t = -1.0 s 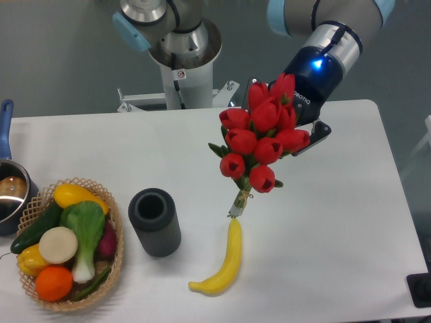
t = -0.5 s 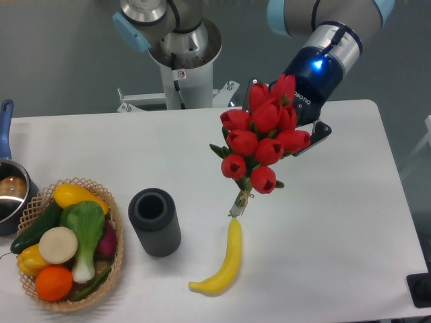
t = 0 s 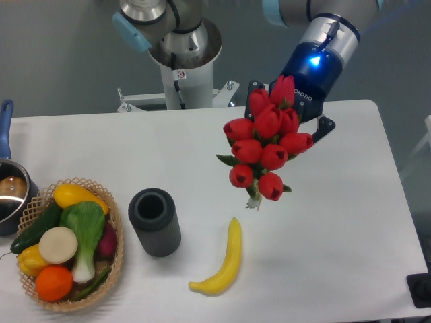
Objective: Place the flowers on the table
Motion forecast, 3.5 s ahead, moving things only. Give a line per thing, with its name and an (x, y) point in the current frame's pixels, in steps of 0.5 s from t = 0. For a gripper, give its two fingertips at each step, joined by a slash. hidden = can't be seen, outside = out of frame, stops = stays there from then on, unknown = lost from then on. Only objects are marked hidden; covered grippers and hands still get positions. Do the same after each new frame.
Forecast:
red tulip bouquet: (265, 143) (265, 153) (265, 165) (274, 180) (281, 194) (287, 206) (290, 208) (293, 209)
gripper: (273, 167)/(248, 153) (278, 165)/(254, 158) (272, 164)/(252, 159) (283, 176)/(264, 172) (291, 191)/(273, 188) (296, 202)/(278, 199) (324, 203)/(288, 198) (350, 176)/(308, 170)

